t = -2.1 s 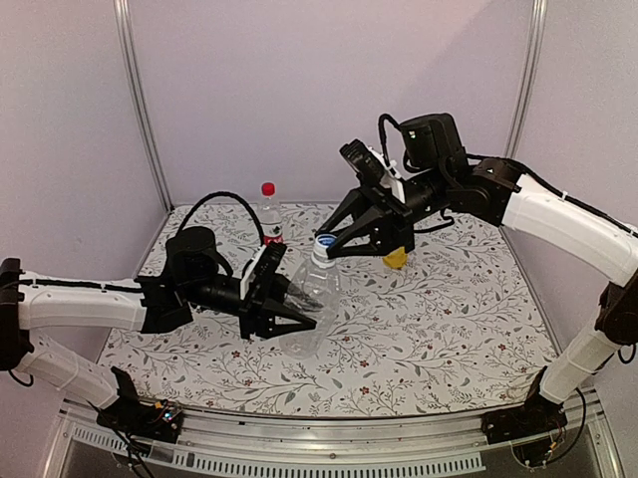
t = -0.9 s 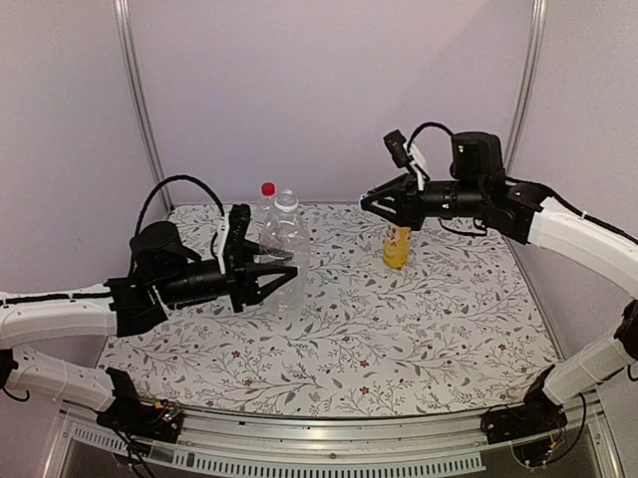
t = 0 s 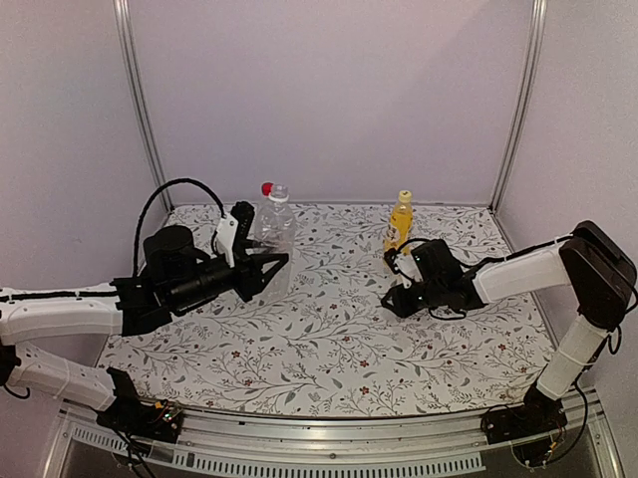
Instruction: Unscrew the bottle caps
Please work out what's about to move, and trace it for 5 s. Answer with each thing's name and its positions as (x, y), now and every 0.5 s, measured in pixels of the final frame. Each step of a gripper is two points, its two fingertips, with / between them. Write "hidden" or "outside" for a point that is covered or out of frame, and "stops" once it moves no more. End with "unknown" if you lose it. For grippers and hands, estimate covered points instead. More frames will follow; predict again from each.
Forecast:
clear empty plastic bottle: (274, 244) (276, 246) (272, 244) (280, 253) (288, 261) (298, 264) (320, 260) (427, 246) (458, 259) (453, 264) (451, 263)
robot's left gripper: (274, 247)/(286, 257) (275, 248)/(288, 257) (265, 247)/(279, 255) (269, 261)/(282, 271) (291, 266)/(303, 280) (296, 269)/(308, 283) (286, 258)/(315, 288) (277, 256)/(308, 285) (274, 255)/(306, 282) stops
robot's right gripper: (384, 302)/(392, 298) (388, 313)/(398, 309) (388, 313)/(407, 306) (338, 240)/(363, 223) (292, 209)/(315, 192) (294, 231)/(303, 224) (316, 218)/(324, 213) (430, 206)/(441, 204) (463, 224)/(473, 223) (459, 229)/(469, 228) (450, 234)/(469, 232)

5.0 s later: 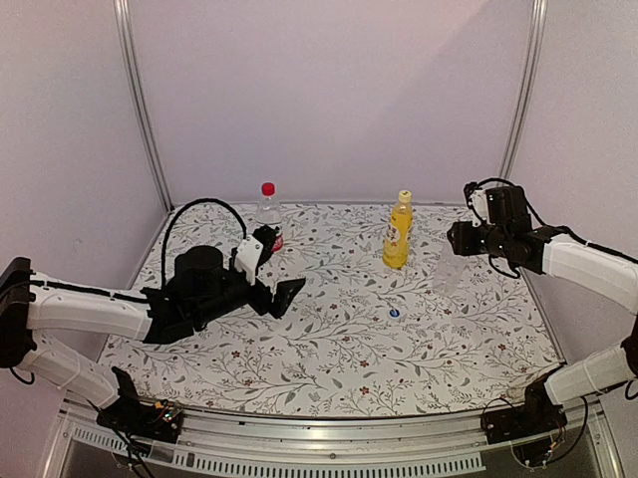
yellow drink bottle: (398, 232) (398, 232) (398, 232) (396, 232) (391, 233) (350, 228) (335, 240) (331, 244) (329, 247) stops
robot's left gripper: (271, 255)/(304, 282) (271, 255)/(304, 281) (271, 253)/(304, 278) (270, 252)/(303, 276) (273, 251)/(306, 277) (308, 234)/(336, 264) (327, 246)/(344, 269) (326, 244)/(346, 271) (327, 245)/(341, 266) (325, 251)/(338, 269) (324, 252)/(337, 269)
robot's right gripper: (449, 234)/(469, 232) (431, 190)/(467, 186) (400, 185)/(427, 180) (394, 204)/(406, 201) (388, 196)/(397, 194) (350, 188)/(355, 184) (343, 197)/(346, 192) (343, 198)/(345, 194) (343, 201)/(345, 196) (337, 205)/(346, 194) (330, 193)/(341, 188)

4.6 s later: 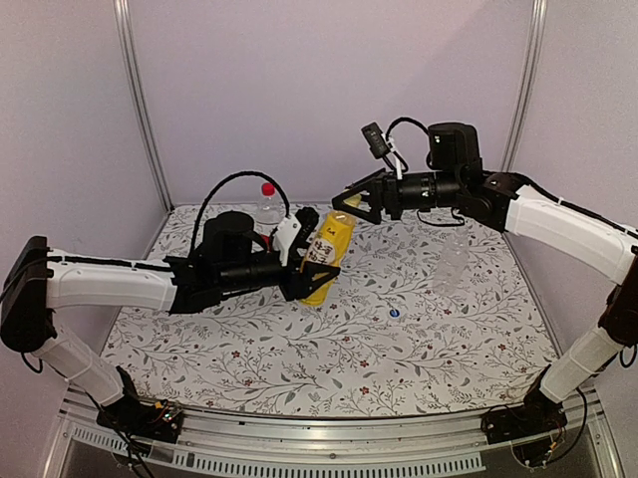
yellow drink bottle: (328, 253) (328, 251) (327, 253) (327, 261) (326, 271) (322, 273) (318, 240) (317, 236) (315, 232) (316, 234) (319, 245)
robot's left gripper: (324, 253)/(337, 270) (324, 253)/(337, 270) (323, 255)/(336, 272) (323, 255)/(336, 271) (336, 280)/(335, 298) (334, 284)/(329, 302) (324, 246)/(334, 261) (312, 236)/(330, 248) (310, 235)/(329, 247) (310, 238)/(329, 251) (311, 239)/(330, 252)
robot's right gripper: (333, 204)/(346, 194) (330, 193)/(340, 188) (332, 193)/(339, 189) (333, 193)/(338, 191) (335, 211)/(330, 202) (343, 236)/(321, 206) (338, 155)/(351, 142) (309, 163)/(329, 157) (310, 171)/(322, 167) stops

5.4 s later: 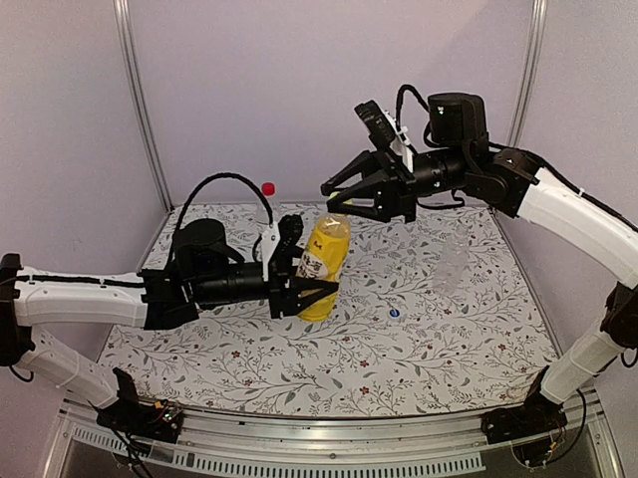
yellow drink bottle: (323, 262) (327, 271) (328, 249) (325, 241) (322, 239) (323, 254) (327, 280) (327, 274) (326, 256) (321, 244) (318, 239)
robot's left gripper: (329, 263)/(337, 286) (333, 272)/(338, 296) (325, 251)/(341, 269) (317, 243)/(336, 258) (314, 241)/(333, 256) (322, 248)/(338, 266) (339, 294)/(336, 317) (338, 282)/(339, 304) (327, 258)/(340, 275) (317, 243)/(336, 257) (313, 242)/(332, 255)
robot's right gripper: (328, 205)/(324, 191) (343, 226)/(325, 188) (329, 162)/(348, 148) (319, 171)/(337, 166) (318, 178)/(330, 173) (319, 188)/(323, 181) (335, 234)/(326, 220) (339, 237)/(323, 199) (326, 169)/(345, 154) (315, 174)/(333, 166) (314, 181)/(328, 175)

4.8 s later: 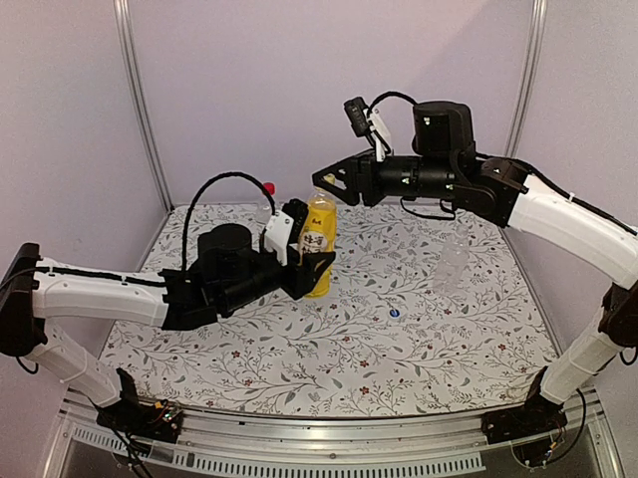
yellow drink bottle: (318, 239) (317, 239) (317, 245) (322, 268) (326, 272) (326, 252) (323, 247) (321, 245) (320, 244) (320, 271) (319, 285)
robot's left gripper: (314, 242)/(333, 255) (312, 242)/(332, 255) (317, 248)/(334, 264) (337, 290)/(335, 315) (335, 275)/(340, 297) (325, 252)/(343, 268) (315, 248)/(335, 263) (313, 248)/(333, 262) (312, 247)/(332, 261) (328, 273)/(332, 294) (331, 300)/(324, 320)
robot's right gripper: (313, 179)/(329, 173) (315, 181)/(326, 176) (317, 190)/(322, 183) (337, 234)/(327, 216) (338, 221)/(331, 187) (318, 170)/(342, 162) (316, 179)/(332, 174) (314, 185)/(329, 180) (316, 185)/(326, 182) (326, 211)/(324, 201) (335, 235)/(326, 221)

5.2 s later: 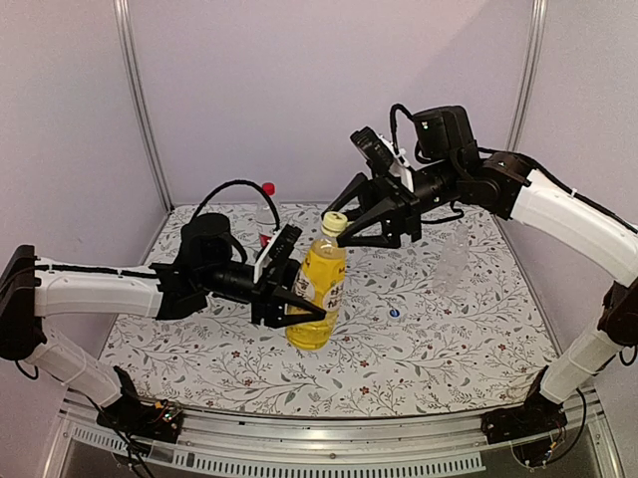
yellow drink bottle: (318, 284) (317, 266) (312, 248) (310, 239) (311, 239) (310, 240) (317, 269) (316, 295) (316, 278) (317, 257) (312, 243)
robot's left gripper: (331, 293)/(324, 313) (329, 278)/(328, 297) (314, 249)/(329, 263) (306, 243)/(324, 255) (307, 243)/(325, 256) (306, 243)/(325, 256) (326, 271)/(331, 293) (331, 305)/(320, 327) (332, 298)/(324, 319) (327, 270)/(332, 289) (310, 246)/(328, 260)
robot's right gripper: (339, 240)/(325, 220) (329, 216)/(327, 188) (325, 156)/(347, 149) (307, 177)/(325, 171) (305, 179)/(319, 174) (307, 178)/(315, 175) (322, 209)/(320, 199) (335, 236)/(326, 224) (333, 234)/(319, 210) (326, 181)/(335, 160) (308, 172)/(331, 164)

